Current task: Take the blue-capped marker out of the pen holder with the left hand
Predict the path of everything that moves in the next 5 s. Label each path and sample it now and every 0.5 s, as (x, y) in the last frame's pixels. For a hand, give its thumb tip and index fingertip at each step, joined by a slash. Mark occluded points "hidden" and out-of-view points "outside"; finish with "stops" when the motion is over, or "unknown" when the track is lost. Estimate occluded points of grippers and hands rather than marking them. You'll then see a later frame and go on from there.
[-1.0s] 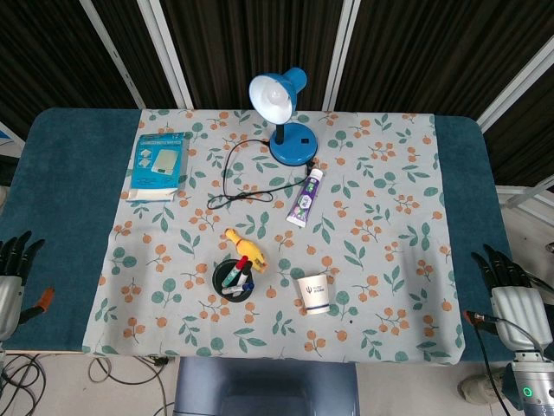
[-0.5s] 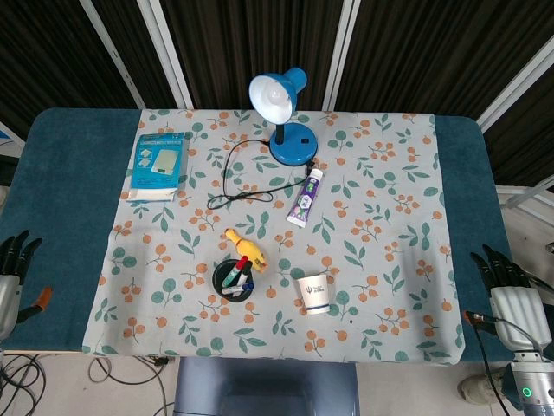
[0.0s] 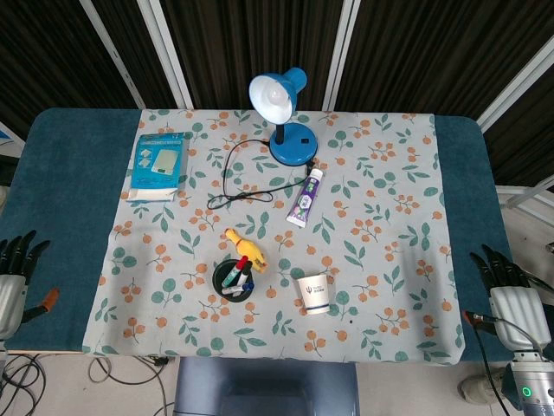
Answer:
blue-capped white marker: (238, 289) (238, 289) (238, 289) (238, 289) (238, 289) (238, 289) (235, 289) (235, 284) (216, 272) (171, 237) (185, 237)
left robot hand: (57, 289)/(49, 241) (123, 295)/(137, 246) (180, 297)/(197, 261) (216, 296)/(225, 266) (231, 296)/(241, 271) (240, 293)/(249, 279) (243, 294)/(249, 283) (241, 294)/(248, 285) (216, 276)/(221, 266) (171, 242)/(174, 231) (187, 241)/(190, 231)

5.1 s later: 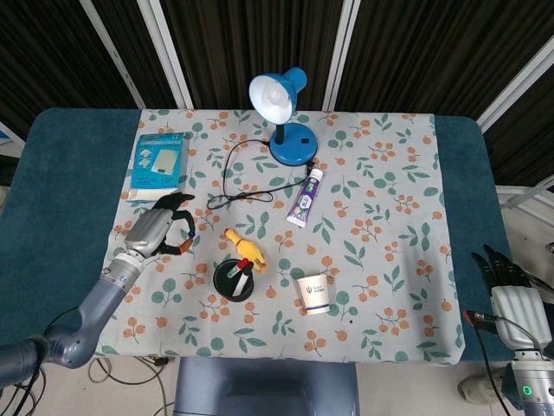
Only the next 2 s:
blue-capped white marker: (188, 237) (198, 239) (225, 241) stops
left robot hand: (190, 241)/(193, 231) (203, 241)/(207, 232) (200, 242)/(208, 198) (142, 244)/(147, 198) (98, 275)/(98, 229)

